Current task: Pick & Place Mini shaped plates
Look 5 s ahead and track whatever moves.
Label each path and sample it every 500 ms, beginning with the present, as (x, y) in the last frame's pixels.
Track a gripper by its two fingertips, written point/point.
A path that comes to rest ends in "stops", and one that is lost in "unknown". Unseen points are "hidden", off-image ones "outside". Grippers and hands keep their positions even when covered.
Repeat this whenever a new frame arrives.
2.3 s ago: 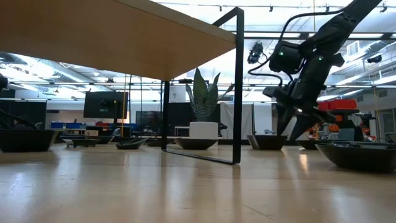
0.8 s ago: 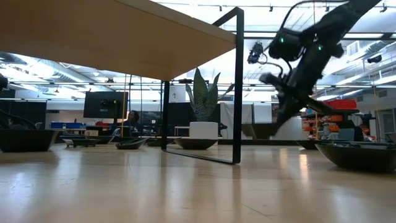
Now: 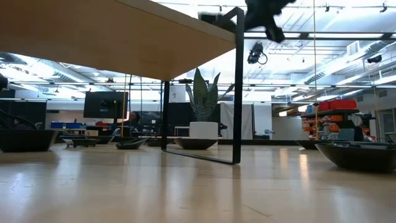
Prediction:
robot's right gripper: (236, 32)/(236, 32) outside outside outside outside outside outside outside outside outside outside

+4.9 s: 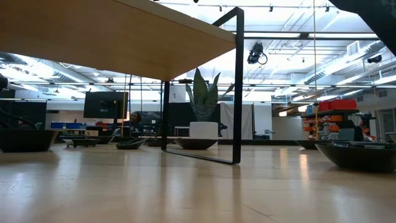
robot's right gripper: outside outside outside outside outside outside outside/(37, 2) outside/(37, 1) outside outside outside

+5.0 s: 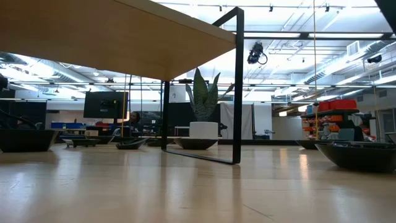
robot's right gripper: outside outside outside outside outside (126, 27)/(126, 27) (164, 43)/(164, 43) (201, 71)/(201, 71) (217, 84)/(217, 84) (235, 101)/(235, 101) (269, 124)/(269, 124)

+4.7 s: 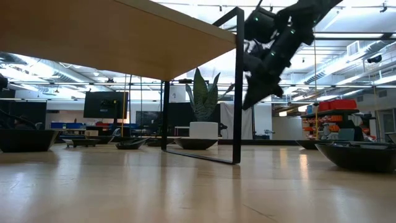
robot's right gripper: (244, 110)/(244, 110) (279, 119)/(279, 119) (301, 122)/(301, 122) (313, 126)/(313, 126) (312, 130)/(312, 130) (305, 129)/(305, 129) (299, 128)/(299, 128) (270, 107)/(270, 107) (262, 99)/(262, 99) (263, 104)/(263, 104) (278, 121)/(278, 121)

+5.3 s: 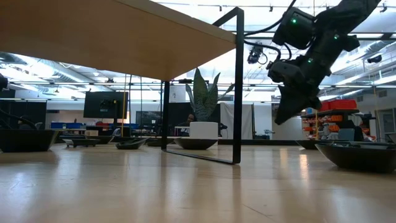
robot's right gripper: (276, 123)/(276, 123) (265, 115)/(265, 115) (267, 114)/(267, 114) (268, 110)/(268, 110) (255, 82)/(255, 82) (258, 77)/(258, 77) (258, 77)/(258, 77) (259, 77)/(259, 77) (258, 76)/(258, 76) (256, 73)/(256, 74) (256, 74)/(256, 74)

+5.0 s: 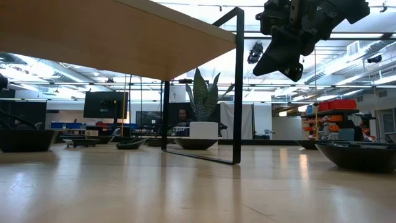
robot's right gripper: (256, 74)/(256, 74) (255, 73)/(255, 74) (255, 73)/(255, 74) (262, 64)/(262, 64) (268, 57)/(268, 57) (283, 55)/(283, 55) (297, 51)/(297, 51) (306, 38)/(306, 38) (326, 3)/(325, 3) outside outside

